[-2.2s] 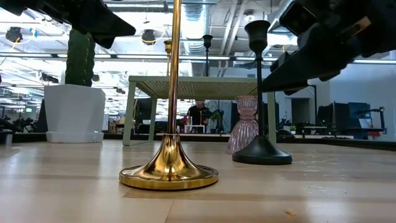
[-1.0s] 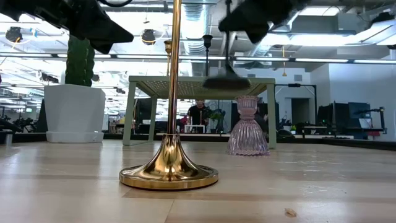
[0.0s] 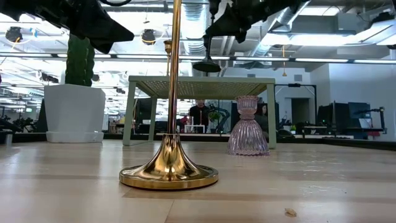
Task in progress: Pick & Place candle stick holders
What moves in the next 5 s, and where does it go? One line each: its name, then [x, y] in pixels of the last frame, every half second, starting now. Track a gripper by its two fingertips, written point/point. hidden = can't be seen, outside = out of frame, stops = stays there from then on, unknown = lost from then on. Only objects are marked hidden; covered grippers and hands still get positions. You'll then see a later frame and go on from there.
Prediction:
black candlestick holder: [210, 34] [208, 42] [206, 48] stops
robot's left gripper: [137, 42]/[137, 42] [137, 41]/[137, 41] [137, 41]/[137, 41] [137, 41]/[137, 41] [137, 41]/[137, 41] [137, 41]/[137, 41] [137, 41]/[137, 41] [125, 38]/[124, 38] [129, 60]/[129, 60] [161, 91]/[160, 91] [160, 110]/[145, 107]
robot's right gripper: [208, 33]/[208, 33] [207, 39]/[207, 39] [202, 47]/[202, 47] [204, 50]/[204, 52] [216, 48]/[218, 53] [246, 21]/[246, 22] [267, 10]/[267, 11] [278, 21]/[278, 21] [285, 22]/[285, 22] [282, 32]/[282, 32] [283, 32]/[283, 32]

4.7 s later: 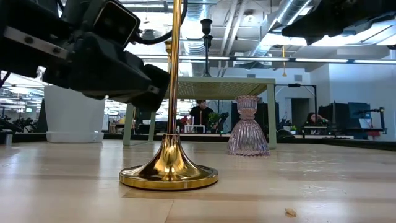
tall gold candlestick holder: [173, 72] [173, 72] [173, 72] [176, 70] [185, 63] [187, 46] [176, 21] [169, 18] [169, 46] [164, 48] [160, 50]
robot's left gripper: [151, 90]/[150, 89] [183, 115]/[157, 109] [195, 126]/[164, 121] [192, 113]/[176, 108] [193, 109]/[190, 108] [185, 71]/[184, 70] [173, 11]/[173, 11] [179, 36]/[179, 36] [170, 65]/[171, 65] [165, 69]/[166, 69] [160, 76]/[161, 76]
robot's right gripper: [283, 32]/[283, 32] [284, 30]/[284, 30] [285, 30]/[285, 30] [285, 30]/[285, 30] [285, 30]/[285, 30] [287, 37]/[287, 37] [287, 38]/[287, 38] [287, 39]/[287, 39] stops

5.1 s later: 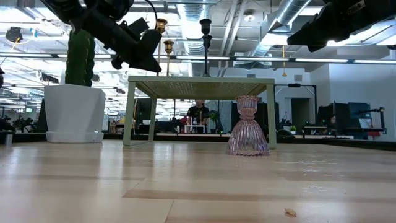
robot's left gripper: [160, 77]/[161, 77] [159, 76]/[163, 76] [154, 59]/[160, 58] [153, 38]/[153, 32] [148, 23]/[144, 16] [148, 22]/[145, 15] [148, 21]/[145, 14] [149, 19]/[146, 12] [145, 13]/[144, 13] [140, 7]/[140, 6] outside
robot's right gripper: [288, 41]/[288, 41] [287, 45]/[287, 45] [287, 48]/[287, 48] [287, 48]/[287, 48] [287, 48]/[287, 48] [287, 48]/[287, 48] [287, 48]/[287, 48] [286, 47]/[286, 47] [298, 41]/[298, 41] [350, 39]/[350, 39] outside

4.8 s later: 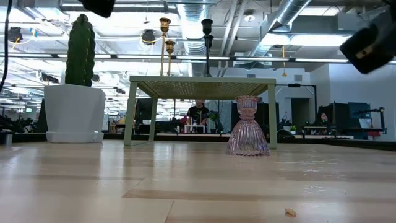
shorter gold candlestick holder: hidden hidden hidden hidden hidden [346, 52] [272, 5] [223, 6] [224, 4] [223, 4] [203, 4]
robot's left gripper: outside outside outside outside outside [132, 10]/[131, 9] [186, 15]/[179, 3] [207, 18]/[203, 1] [242, 7]/outside [242, 4]/[242, 2] [234, 12]/[234, 11]
robot's right gripper: [379, 49]/[379, 49] outside outside outside outside outside outside outside outside outside outside

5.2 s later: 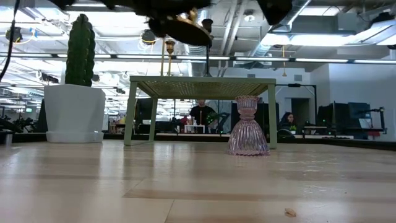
shorter gold candlestick holder: [194, 4] [165, 10] [167, 27] [173, 40] [176, 46] stops
robot's left gripper: [213, 5]/[213, 4] [173, 14]/[173, 13] [174, 39]/[174, 39] [183, 60]/[184, 59] [184, 63]/[184, 62] [181, 57]/[185, 56] [170, 40]/[175, 38] [139, 29]/[138, 22] [144, 55]/[144, 55] [171, 76]/[171, 76] [177, 68]/[177, 68]
robot's right gripper: outside outside outside outside outside outside outside outside [251, 29]/[251, 29] [248, 38]/[248, 38] [249, 61]/[249, 61]

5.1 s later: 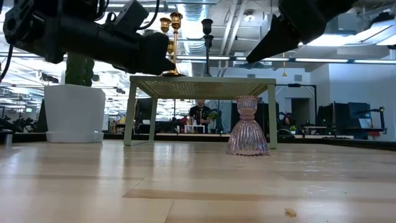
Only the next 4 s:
robot's left gripper: [177, 69]/[177, 69] [176, 74]/[176, 74] [179, 73]/[179, 73] [165, 35]/[165, 35] [143, 51]/[143, 51] [137, 52]/[137, 52] [137, 52]/[137, 52] [137, 53]/[137, 53] [137, 56]/[136, 56]
robot's right gripper: [249, 61]/[249, 61] [249, 61]/[249, 61] [249, 61]/[249, 61] [280, 86]/[280, 86] [291, 73]/[291, 73] [295, 101]/[295, 101] [275, 116]/[275, 116] [291, 122]/[291, 122] [345, 72]/[345, 72]

